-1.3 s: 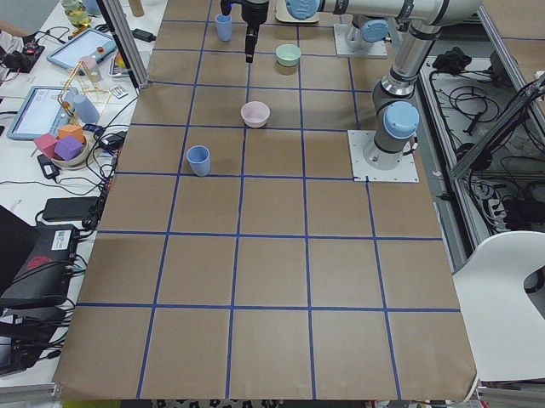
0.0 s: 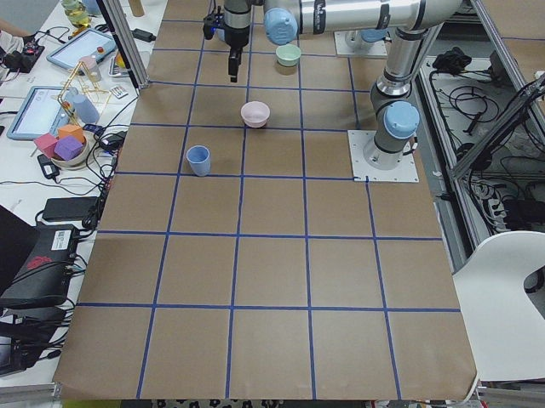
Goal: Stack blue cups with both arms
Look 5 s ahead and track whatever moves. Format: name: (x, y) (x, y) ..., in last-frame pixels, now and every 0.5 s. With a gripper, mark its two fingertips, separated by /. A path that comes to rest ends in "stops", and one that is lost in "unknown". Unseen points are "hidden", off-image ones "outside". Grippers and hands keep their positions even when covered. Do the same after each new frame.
blue cup: (198, 161) (198, 161) (198, 156) (195, 140) (199, 116) (213, 83) (223, 80) (232, 76) stops
blue cup: (223, 27) (223, 27) (223, 27) (223, 27) (223, 27) hidden hidden (222, 15) (226, 24) (231, 36) (235, 48)
left gripper: outside outside outside outside (221, 17)/(221, 13) (220, 10)/(220, 7) (220, 11)/(220, 8) (220, 12)/(220, 8) (224, 19)/(224, 16) (230, 29)/(229, 26) (236, 39)/(234, 35)
right gripper: (233, 82)/(233, 75) (211, 125)/(210, 118) (195, 149)/(194, 142) (194, 132)/(193, 127) (199, 107)/(198, 104) (214, 74)/(214, 71) (226, 63)/(227, 58) (239, 52)/(239, 46) (247, 53)/(247, 47) (253, 59)/(253, 53) (258, 65)/(258, 58)

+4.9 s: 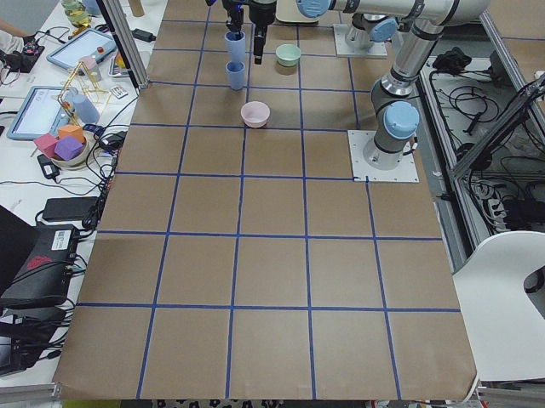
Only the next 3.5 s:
blue cup: (235, 47) (235, 55) (236, 63) stops
left gripper: (236, 38)/(234, 35) (238, 44)/(235, 39) (240, 49)/(235, 43) outside outside outside outside outside

